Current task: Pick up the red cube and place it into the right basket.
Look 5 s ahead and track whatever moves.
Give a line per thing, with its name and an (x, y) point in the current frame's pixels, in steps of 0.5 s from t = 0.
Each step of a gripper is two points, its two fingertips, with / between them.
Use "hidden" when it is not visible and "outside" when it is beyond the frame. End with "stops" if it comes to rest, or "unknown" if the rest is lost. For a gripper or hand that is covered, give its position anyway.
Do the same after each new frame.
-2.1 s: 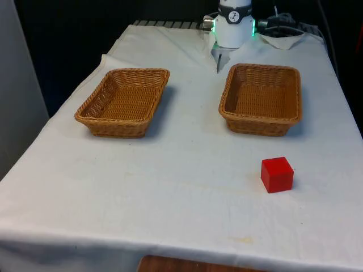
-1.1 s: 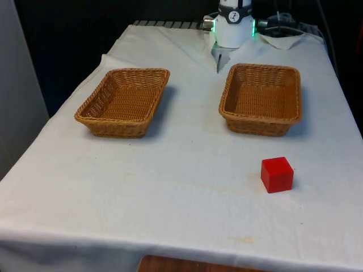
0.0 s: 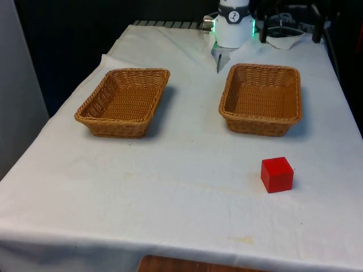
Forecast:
red cube: (277, 175) (277, 175) (277, 175) (277, 175) (277, 175) (277, 175) (277, 175) (277, 175) (278, 174) (282, 171) (279, 161)
black robot gripper: (263, 42)/(315, 42) (265, 66)/(316, 65) (267, 90)/(316, 87) (269, 113)/(316, 109) (270, 135)/(316, 130) (265, 152)/(310, 147) (263, 164)/(308, 158) (262, 177)/(306, 171) (263, 181)/(303, 174) (270, 180)/(297, 176) (267, 170)/(295, 166)

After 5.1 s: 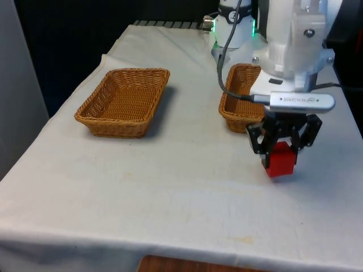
red cube: (279, 159) (277, 136) (276, 114) (280, 106) (275, 100) (275, 95) (273, 92) (268, 94) (264, 91) (262, 93) (262, 99)
black robot gripper: (267, 168)/(294, 164) (263, 145)/(292, 142) (261, 123)/(291, 120) (265, 114)/(296, 112) (260, 108)/(290, 106) (260, 103)/(289, 101) (259, 100)/(287, 97) (255, 101)/(282, 99) (252, 98)/(277, 96) (249, 97)/(276, 95) (246, 100)/(277, 97)

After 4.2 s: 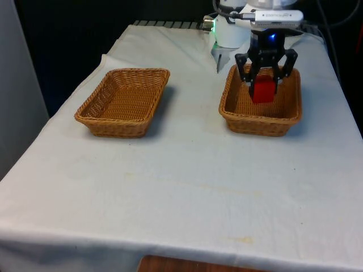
red cube: (263, 89) (262, 95) (261, 101) (261, 107) stops
black robot gripper: (251, 96)/(275, 94) (248, 98)/(276, 96) (245, 101)/(277, 98) (242, 103)/(278, 101) (243, 86)/(282, 82) (244, 73)/(285, 70) (243, 60)/(286, 59) (235, 58)/(277, 60) (221, 62)/(261, 66) (206, 58)/(244, 63) (188, 45)/(227, 50)

